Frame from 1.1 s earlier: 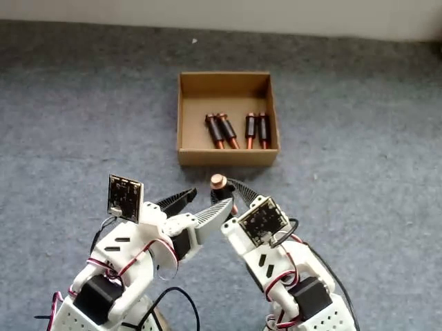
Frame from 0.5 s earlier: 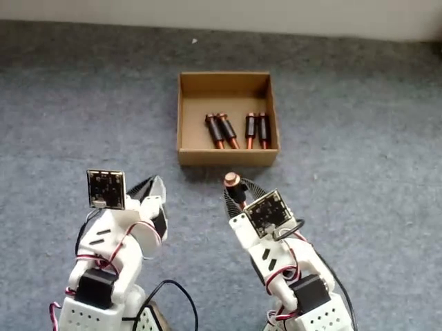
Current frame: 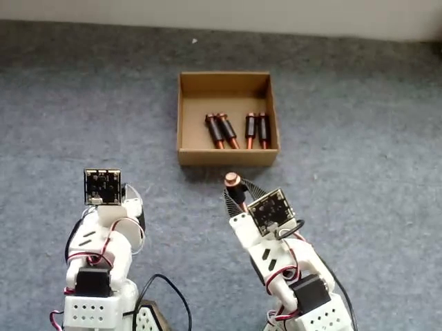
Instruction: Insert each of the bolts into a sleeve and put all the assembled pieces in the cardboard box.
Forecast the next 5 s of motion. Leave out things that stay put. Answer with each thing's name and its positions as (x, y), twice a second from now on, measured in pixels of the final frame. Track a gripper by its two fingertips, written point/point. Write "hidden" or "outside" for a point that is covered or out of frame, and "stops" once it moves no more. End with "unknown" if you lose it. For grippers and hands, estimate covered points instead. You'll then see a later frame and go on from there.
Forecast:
copper bolt in black sleeve: (238, 192) (236, 166) (235, 141) (238, 109) (232, 121) (236, 126) hidden (240, 126) stops
left gripper: (124, 185)/(128, 184) (124, 190)/(127, 189) (123, 195)/(127, 194) (123, 197)/(127, 197) stops
right gripper: (225, 189)/(242, 179) (223, 165)/(241, 156) (222, 141)/(240, 133) (227, 110)/(244, 104) (226, 121)/(240, 116) (230, 125)/(244, 120) (231, 125)/(247, 118) (233, 125)/(251, 117) (249, 152)/(264, 145) (265, 178)/(278, 174) (271, 198)/(277, 196)

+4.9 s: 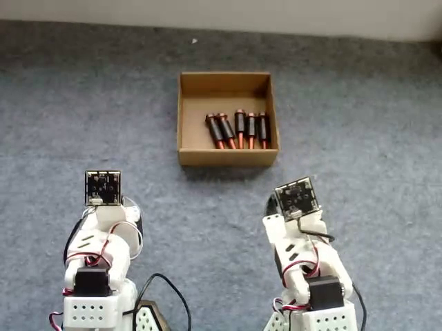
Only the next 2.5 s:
left gripper: (120, 197)/(124, 197) (120, 197)/(124, 197) (120, 208)/(124, 208) (121, 217)/(125, 216) (121, 225)/(125, 225) (122, 234)/(126, 233)
right gripper: (272, 195)/(278, 193) (269, 211)/(273, 210) (270, 237)/(274, 236) stops

